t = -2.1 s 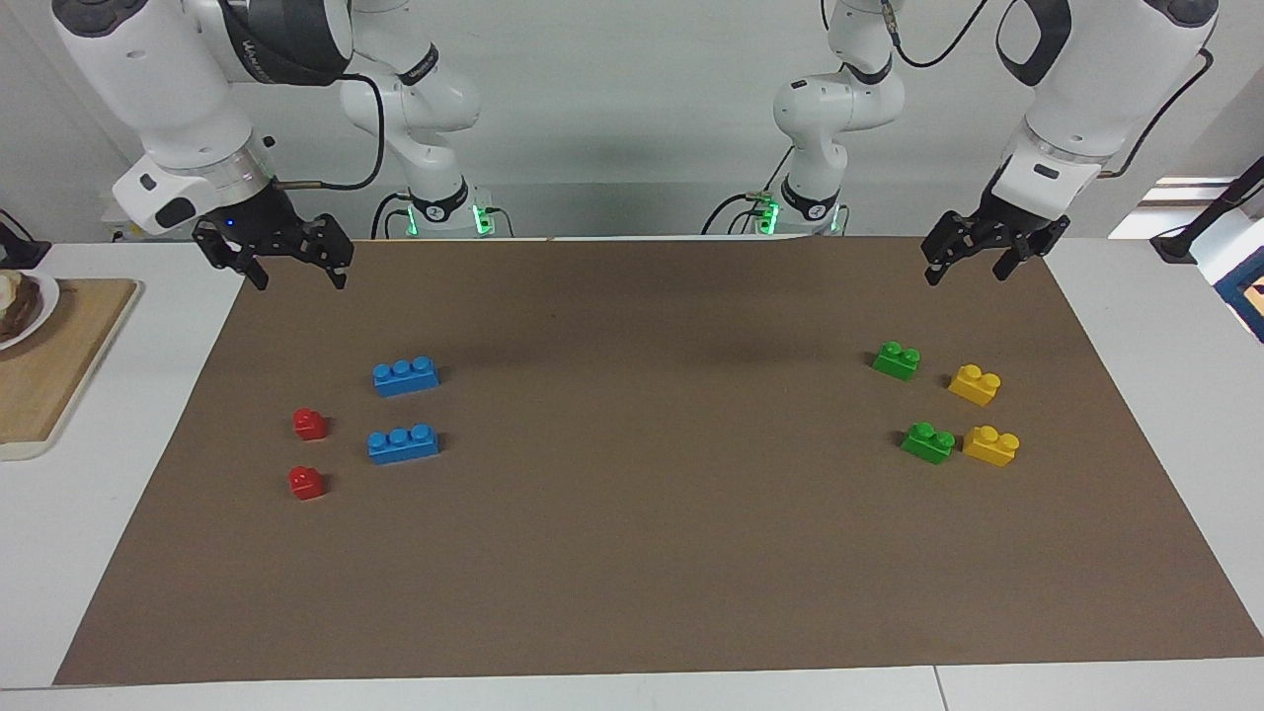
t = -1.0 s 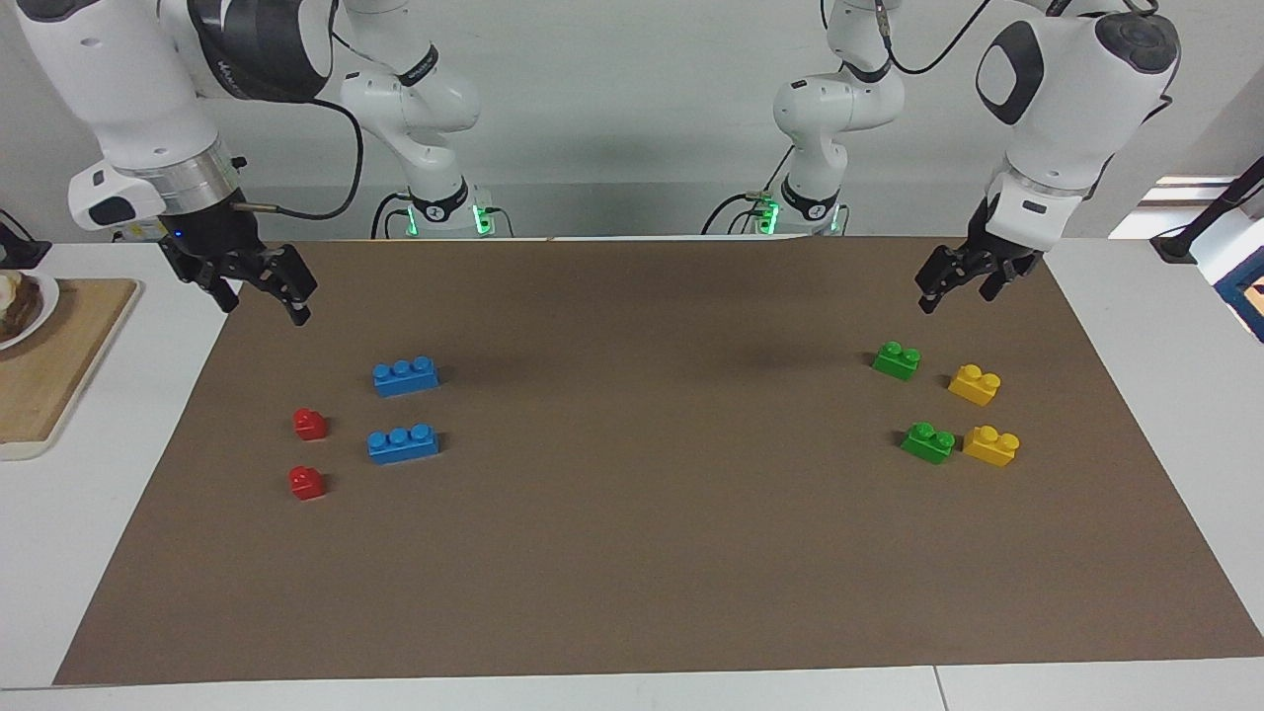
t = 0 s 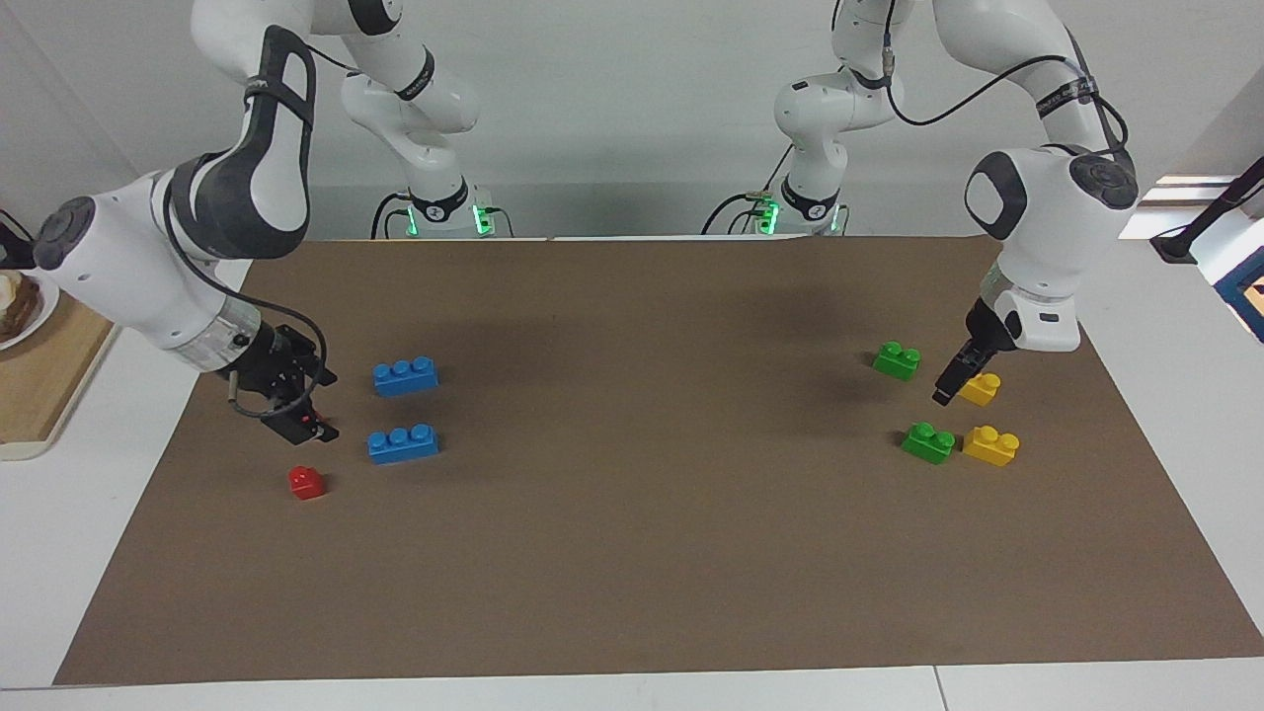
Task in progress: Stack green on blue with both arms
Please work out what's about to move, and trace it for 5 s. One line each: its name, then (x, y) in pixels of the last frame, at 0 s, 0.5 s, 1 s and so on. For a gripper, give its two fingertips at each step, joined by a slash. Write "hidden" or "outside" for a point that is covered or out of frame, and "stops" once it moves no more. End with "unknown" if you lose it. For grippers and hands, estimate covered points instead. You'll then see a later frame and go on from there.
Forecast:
long blue brick: (403, 444) (403, 444) (403, 444) (403, 444) (403, 444) (403, 444) (406, 447) (435, 451) (513, 449) (601, 440) (648, 433)
green brick: (928, 442) (928, 442) (928, 442) (928, 442) (928, 442) (928, 442) (928, 442) (930, 441) (932, 435) (882, 407) (778, 385)
robot's left gripper: (945, 401)/(973, 370) (948, 433)/(959, 392) (939, 454)/(944, 410) (933, 461)/(938, 416) (942, 463)/(946, 418) (941, 467)/(945, 422) (939, 469)/(941, 426) (935, 460)/(936, 444) (949, 458)/(950, 440) (886, 418)/(884, 399) (789, 401)/(786, 382)
robot's right gripper: (332, 386)/(333, 437) (363, 411)/(362, 464) (374, 415)/(373, 467) (378, 416)/(377, 468) (382, 425)/(382, 476) (386, 435)/(386, 478) (394, 447)/(394, 470) (408, 453)/(407, 471) (509, 445)/(508, 466) (610, 435)/(609, 454) (634, 429)/(634, 447)

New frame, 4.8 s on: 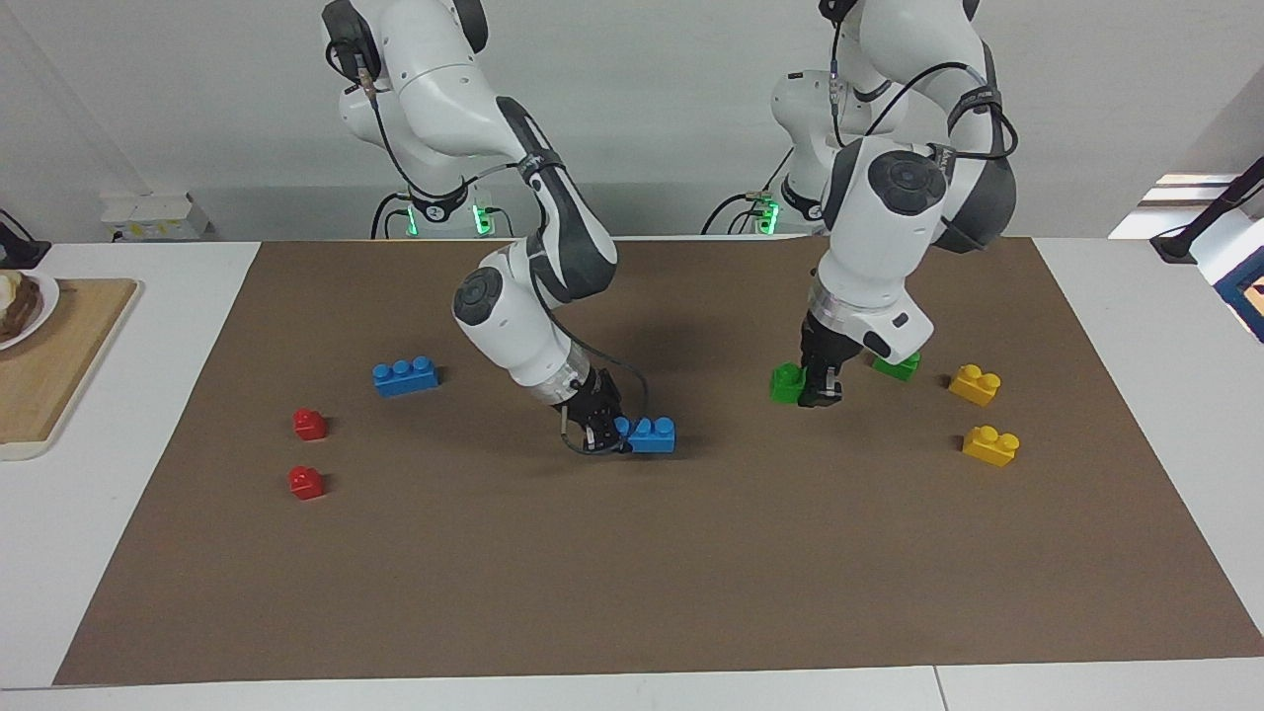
green brick: (794, 385) (743, 383) (712, 384) (694, 391) (679, 405) (674, 405) (671, 405) (671, 413) stops
robot's left gripper: (809, 405)/(807, 386) (756, 403)/(754, 385) (726, 404)/(724, 387) (710, 409)/(707, 392) (696, 426)/(694, 410) (690, 428)/(688, 412) (686, 428)/(684, 412) (685, 433)/(683, 418) (712, 450)/(706, 409) (769, 427)/(767, 382) (847, 425)/(864, 381)
robot's right gripper: (628, 432)/(627, 450) (644, 427)/(645, 445) (646, 428)/(647, 446) (648, 428)/(650, 445) (648, 428)/(650, 445) (648, 428)/(650, 445) (648, 428)/(650, 445) (649, 429)/(650, 445) (648, 428)/(650, 445) (646, 430)/(648, 447) (579, 430)/(579, 480)

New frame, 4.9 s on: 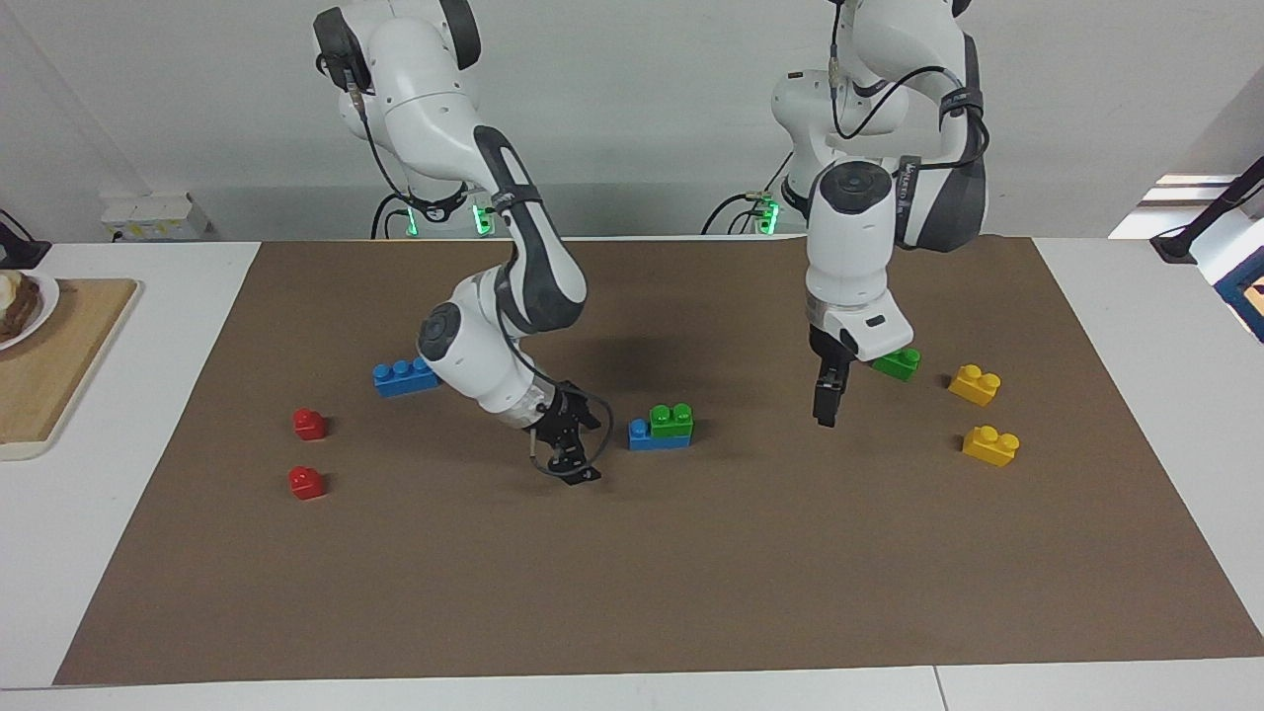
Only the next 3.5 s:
robot's left gripper: (831, 424)/(843, 379) (912, 420)/(953, 385) (947, 375)/(1004, 359) (952, 317)/(1016, 305) (947, 285)/(1012, 276) (945, 271)/(1011, 266) (933, 281)/(996, 277) (933, 279)/(996, 275)
robot's right gripper: (595, 431)/(595, 477) (464, 424)/(476, 469) (327, 377)/(374, 398) (278, 304)/(346, 304) (262, 294)/(334, 291) stops

